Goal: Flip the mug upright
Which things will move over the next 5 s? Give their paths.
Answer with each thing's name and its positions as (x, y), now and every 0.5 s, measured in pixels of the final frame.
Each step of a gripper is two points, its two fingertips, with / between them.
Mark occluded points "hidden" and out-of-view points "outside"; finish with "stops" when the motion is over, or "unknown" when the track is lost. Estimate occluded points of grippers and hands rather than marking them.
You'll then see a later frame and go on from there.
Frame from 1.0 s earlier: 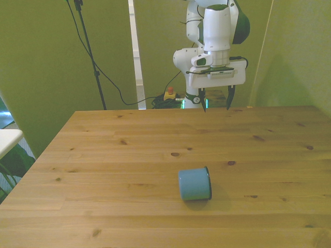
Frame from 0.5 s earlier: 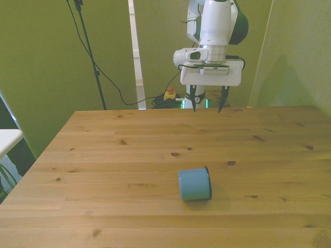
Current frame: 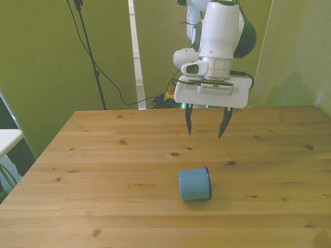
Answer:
blue enamel mug: (195, 184) (195, 184) (195, 184) (195, 184) (195, 184) (195, 184) (195, 185) (195, 186) (201, 181) (213, 170) (226, 158)
gripper: (191, 133)/(217, 136) (189, 148)/(217, 155) (190, 162)/(217, 174) (181, 163)/(205, 181) (176, 160)/(196, 181) (174, 160)/(192, 182) (175, 162)/(193, 185) (178, 169)/(190, 185) (183, 175)/(187, 179) (186, 174)/(187, 174) (204, 161)/(204, 161)

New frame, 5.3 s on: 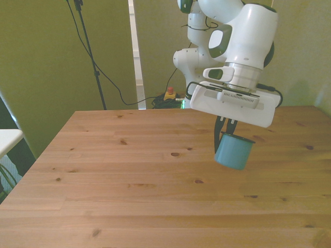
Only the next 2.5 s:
gripper: (218, 150)/(218, 150) (221, 146)/(221, 146) (221, 150)/(221, 150) (221, 153)/(221, 153) (221, 153)/(222, 153) (215, 138)/(227, 138)

